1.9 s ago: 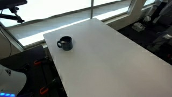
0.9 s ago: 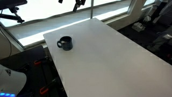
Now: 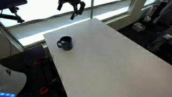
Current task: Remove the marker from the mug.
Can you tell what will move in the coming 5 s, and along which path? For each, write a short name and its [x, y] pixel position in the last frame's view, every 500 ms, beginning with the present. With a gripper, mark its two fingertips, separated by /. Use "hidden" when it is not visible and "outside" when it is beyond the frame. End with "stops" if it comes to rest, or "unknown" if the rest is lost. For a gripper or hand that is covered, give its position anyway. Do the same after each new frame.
gripper: [71, 20]/[59, 11] [71, 32]/[62, 24] [72, 33]/[63, 27] [72, 31]/[62, 26] [70, 33]/[60, 29] [70, 37]/[61, 33] [70, 39]/[60, 35] [69, 40]/[61, 36] [69, 43]/[60, 39] [68, 44]/[61, 41] [68, 43]/[62, 41]

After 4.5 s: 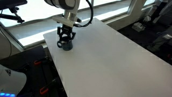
gripper: [68, 44]/[61, 41] [68, 43]/[62, 41] [67, 44]/[62, 41] [65, 43]/[60, 40] [67, 42]/[62, 40] [69, 42]/[64, 40] [69, 41]/[63, 39] [68, 40]/[62, 39] [67, 41]/[62, 39] [67, 43]/[62, 42] [65, 43]/[63, 43]

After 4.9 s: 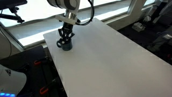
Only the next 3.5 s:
white marker with red cap: [66, 44] [64, 40] [68, 39] [74, 39] [80, 39] [82, 48] [83, 53] [80, 56]
gripper: [65, 43]/[63, 43] [63, 42]/[62, 41] [56, 28]/[54, 27] [61, 21]/[59, 19] [76, 34]/[74, 33] [79, 49]/[78, 48] [79, 53]/[78, 52] [80, 54]/[76, 50]

